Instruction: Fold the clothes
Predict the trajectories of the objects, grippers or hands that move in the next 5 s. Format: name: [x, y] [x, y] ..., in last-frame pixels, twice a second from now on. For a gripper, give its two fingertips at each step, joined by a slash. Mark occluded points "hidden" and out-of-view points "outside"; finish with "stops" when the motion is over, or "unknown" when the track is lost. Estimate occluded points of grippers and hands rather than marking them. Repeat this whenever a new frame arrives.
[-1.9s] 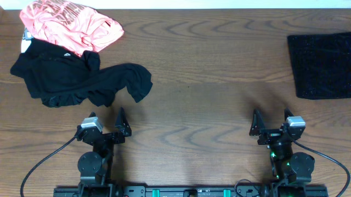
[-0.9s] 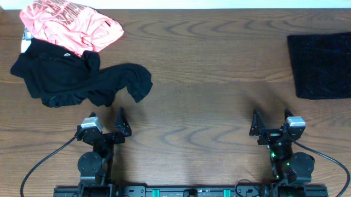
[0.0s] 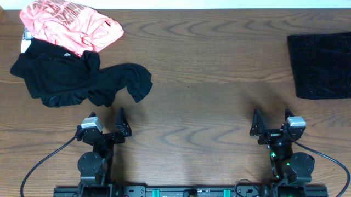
black shirt with white logo: [83, 78] [83, 78] [83, 78] [83, 78] [83, 78] [83, 78] [83, 78] [83, 78] [83, 77] [82, 69] [108, 57]
robot's left gripper: [94, 113]/[121, 110] [96, 113]/[122, 110] [105, 115]/[129, 110] [101, 90]/[129, 85] [92, 74]/[121, 69] [62, 77]/[85, 61] [59, 88]/[77, 70] [58, 86]/[76, 68] [67, 78]/[67, 77] [50, 39]/[51, 39] [73, 22]/[74, 22]
robot's right gripper: [257, 109]/[285, 109] [262, 107]/[290, 109] [253, 108]/[279, 108] [240, 88]/[264, 84] [230, 73]/[249, 64] [216, 82]/[238, 72] [216, 86]/[238, 76] [213, 87]/[235, 78] [213, 86]/[235, 78] [214, 85]/[235, 77] [216, 86]/[237, 75]

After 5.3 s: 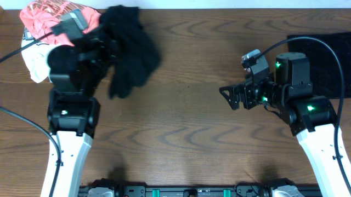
black shirt with white logo: [129, 50] [179, 82] [181, 88] [183, 94] [186, 99] [190, 100] [194, 102] stops
robot's left gripper: [117, 20]/[117, 20] [169, 45]/[169, 45] [178, 64]/[179, 64] [186, 72]/[187, 72] [200, 79]/[200, 80] [205, 85]/[212, 89] [193, 78]/[212, 89] [139, 66]/[158, 63] [126, 77]/[143, 69] [117, 80]/[132, 69] [117, 80]/[132, 70]
robot's right gripper: [221, 89]/[245, 78] [236, 91]/[264, 83] [244, 89]/[275, 82] [243, 91]/[272, 85] [242, 91]/[271, 86] [242, 87]/[271, 82] [239, 84]/[268, 81] [230, 74]/[256, 70] [203, 79]/[227, 71] [194, 92]/[211, 84] [202, 91]/[202, 91]

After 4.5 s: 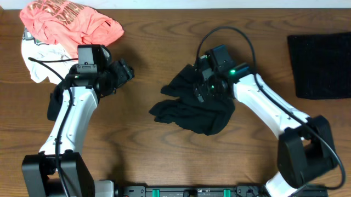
black shirt with white logo: [196, 103] [196, 103] [196, 103] [196, 103] [196, 103] [196, 100] [197, 93] [198, 90] stops
robot's left gripper: [117, 80]/[132, 69] [117, 80]/[132, 70] [117, 81]/[132, 70] [117, 82]/[132, 71] [117, 82]/[132, 71] [117, 83]/[133, 72] [123, 80]/[139, 72] [149, 68]/[164, 68] [160, 63]/[174, 67] [161, 62]/[175, 67] [162, 60]/[176, 65]
robot's right gripper: [195, 93]/[210, 85] [202, 91]/[202, 91] [199, 88]/[210, 82] [200, 99]/[212, 91] [203, 100]/[208, 97] [204, 88]/[204, 88] [208, 55]/[208, 55] [213, 57]/[213, 57] stops

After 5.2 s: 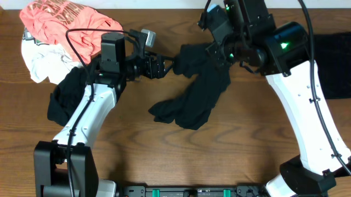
black shirt with white logo: [198, 88] [222, 59] [219, 64] [216, 70] [214, 73] stops
robot's left gripper: [162, 55]/[176, 60] [144, 50]/[158, 53] [136, 52]/[151, 54] [131, 63]/[146, 64] [160, 84]/[176, 89] [193, 100]/[209, 113] [207, 97]/[222, 110] [209, 89]/[226, 102] [215, 90]/[232, 102] [215, 94]/[232, 106] [214, 96]/[231, 108]
robot's right gripper: [211, 47]/[211, 47] [252, 13]/[252, 13] [252, 13]/[252, 13] [203, 12]/[225, 11] [230, 44]/[258, 44] [250, 48]/[278, 51] [251, 51]/[278, 53] [252, 57]/[278, 61] [245, 69]/[268, 74] stops

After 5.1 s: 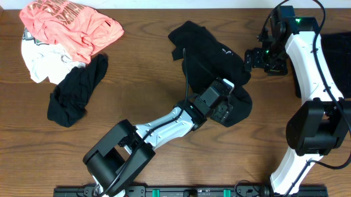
black shirt with white logo: [214, 73] [214, 73] [214, 73] [214, 73] [214, 73] [214, 73] [214, 73] [210, 72] [200, 75] [187, 83] [182, 85]
robot's left gripper: [214, 96]/[231, 108] [215, 96]/[231, 107] [221, 100]/[226, 103] [214, 93]/[214, 94] [197, 80]/[198, 81] [183, 77]/[200, 84] [168, 76]/[186, 82] [146, 67]/[166, 70] [113, 68]/[134, 68] [116, 72]/[137, 72] [136, 83]/[155, 85]
robot's right gripper: [244, 71]/[268, 74] [245, 72]/[268, 75] [245, 72]/[268, 75] [245, 72]/[268, 75] [241, 74]/[263, 76] [235, 93]/[252, 92] [225, 99]/[236, 96] [222, 97]/[222, 97] [188, 85]/[191, 83] [191, 85]/[209, 80] [203, 99]/[219, 97]

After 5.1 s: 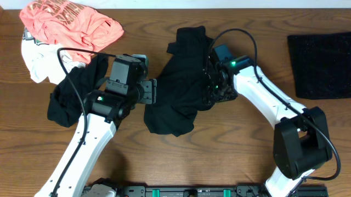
black shirt with white logo: [182, 85] [182, 85] [182, 85] [182, 85] [183, 85] [196, 84] [208, 82] [217, 82] [218, 82] [218, 82] [221, 80]
robot's left gripper: [137, 84]/[156, 86] [139, 85]/[157, 87] [139, 85]/[157, 87] [139, 85]/[157, 87] [139, 85]/[157, 87] [139, 85]/[157, 87] [139, 85]/[157, 87] [139, 94]/[157, 96] [140, 109]/[158, 111] [149, 110]/[164, 114] [164, 109]/[177, 116]
robot's right gripper: [205, 101]/[219, 98] [205, 105]/[217, 102] [211, 100]/[222, 97] [212, 102]/[218, 100] [225, 96]/[225, 96] [254, 48]/[254, 48] [279, 46]/[294, 43] [239, 76]/[265, 71] [219, 104]/[241, 102] [221, 112]/[241, 112] [221, 118]/[240, 117]

